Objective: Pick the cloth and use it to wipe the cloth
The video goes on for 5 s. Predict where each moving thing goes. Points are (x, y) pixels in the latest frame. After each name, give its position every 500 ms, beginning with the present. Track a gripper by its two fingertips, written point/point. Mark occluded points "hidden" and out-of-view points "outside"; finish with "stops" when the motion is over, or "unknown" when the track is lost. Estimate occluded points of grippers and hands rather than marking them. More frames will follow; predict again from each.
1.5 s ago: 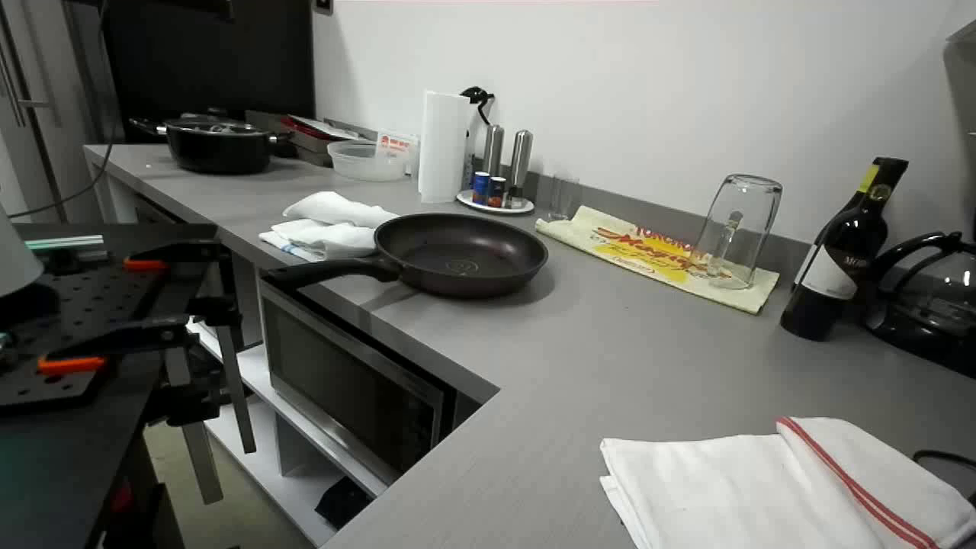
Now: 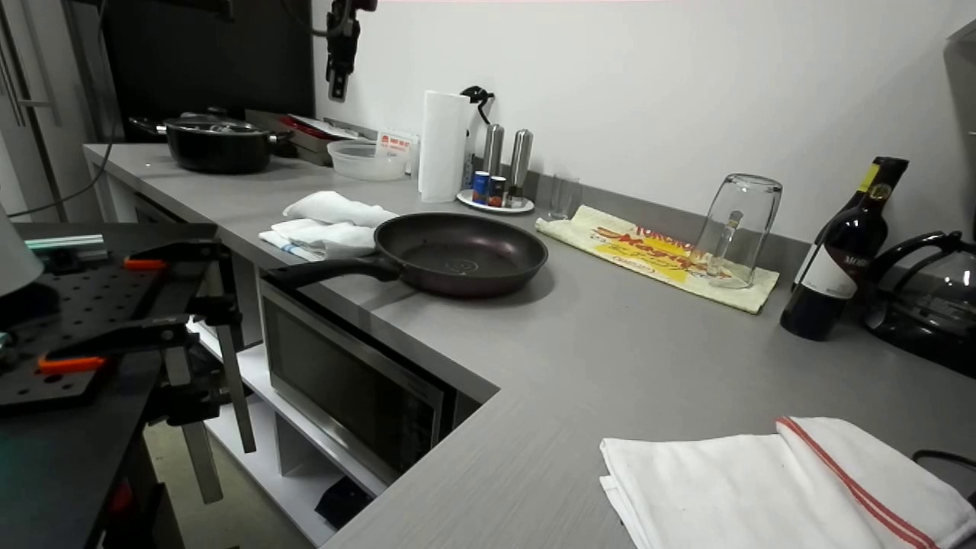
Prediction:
white cloth: (340, 210) (340, 210) (340, 210) (340, 211) (338, 211) (337, 212) (338, 212) (339, 210) (341, 203) (343, 196) (360, 180)
gripper: (338, 102)/(334, 86) (344, 168)/(341, 150) (363, 205)/(370, 186) (358, 208)/(369, 189) (335, 212)/(347, 194) (328, 214)/(338, 197) (331, 216)/(339, 200) (343, 219)/(345, 201) (338, 222)/(338, 213) (336, 215)/(336, 212) (357, 166)/(355, 164)

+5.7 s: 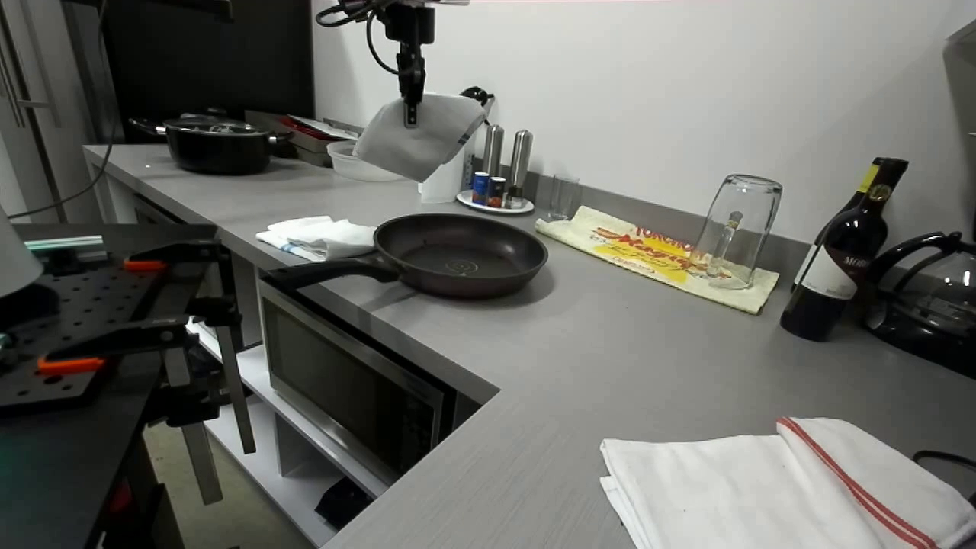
white cloth: (418, 134) (439, 163) (442, 183) (430, 211) (422, 230) (424, 237) (428, 243) (444, 249) (468, 254) (492, 259) (505, 256)
gripper: (413, 127)/(411, 125) (434, 157)/(433, 153) (438, 176)/(437, 171) (423, 207)/(423, 202) (407, 228)/(407, 222) (408, 238)/(408, 233) (411, 256)/(410, 251) (431, 264)/(429, 260) (462, 274)/(459, 271) (488, 280)/(483, 279) (503, 279)/(497, 280)

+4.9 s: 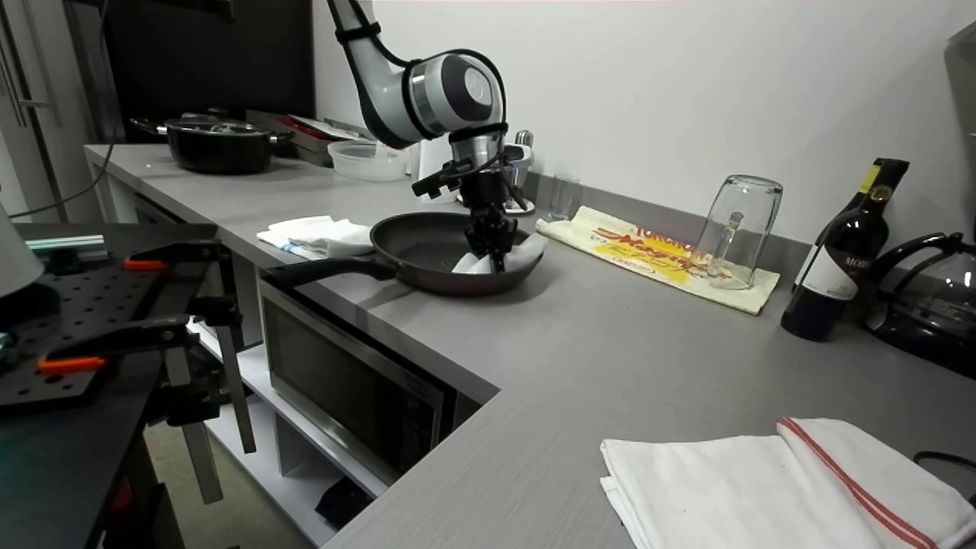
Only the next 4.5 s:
white cloth: (500, 258) (516, 253) (522, 244) (467, 207) (413, 169) (371, 182) (359, 191) (355, 203) stops
gripper: (499, 280)/(494, 280) (519, 272)/(513, 275) (527, 244)/(521, 248) (483, 178)/(478, 180) (412, 163)/(409, 163) (366, 177)/(364, 174) (356, 190)/(355, 186) (355, 204)/(352, 195) (367, 212)/(354, 197) (341, 176)/(327, 161)

